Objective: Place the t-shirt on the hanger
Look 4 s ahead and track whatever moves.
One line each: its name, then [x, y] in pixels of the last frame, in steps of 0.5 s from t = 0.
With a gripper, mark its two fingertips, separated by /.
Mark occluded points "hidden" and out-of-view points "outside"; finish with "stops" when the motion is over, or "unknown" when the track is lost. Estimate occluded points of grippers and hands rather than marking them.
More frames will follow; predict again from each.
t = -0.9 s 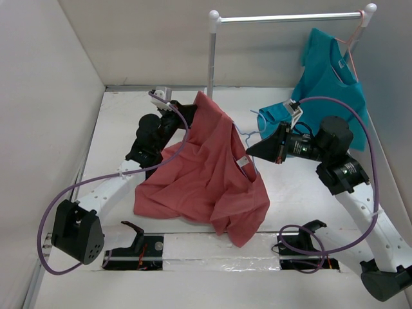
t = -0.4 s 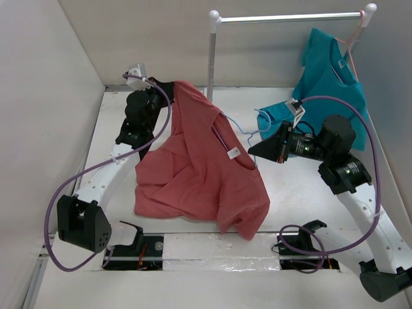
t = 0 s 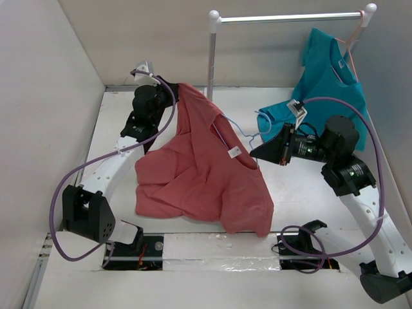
red t-shirt: [203, 170] [220, 162] [236, 146] [254, 129] [268, 123] [286, 115] [288, 114] stops
light blue wire hanger: [238, 143] [254, 118] [276, 88] [298, 57] [317, 49] [328, 46] [329, 49] [329, 52] [329, 54]
teal t-shirt: [323, 97] [321, 101] [323, 100] [328, 97] [333, 94] [335, 93] stops
robot's left gripper: [175, 85]/[177, 84] [176, 110]/[182, 108] [175, 129]/[178, 129] [180, 141]/[183, 142] [181, 142]/[184, 142] [182, 141]/[185, 141] [183, 141]/[185, 141] [181, 142]/[188, 142] [158, 123]/[168, 124]
robot's right gripper: [250, 153]/[250, 153] [259, 128]/[259, 128] [287, 90]/[287, 90] [304, 60]/[304, 60] [324, 45]/[324, 45] [331, 40]/[331, 40] [328, 49]/[328, 49] [325, 51]/[339, 64] [330, 125]/[352, 113]

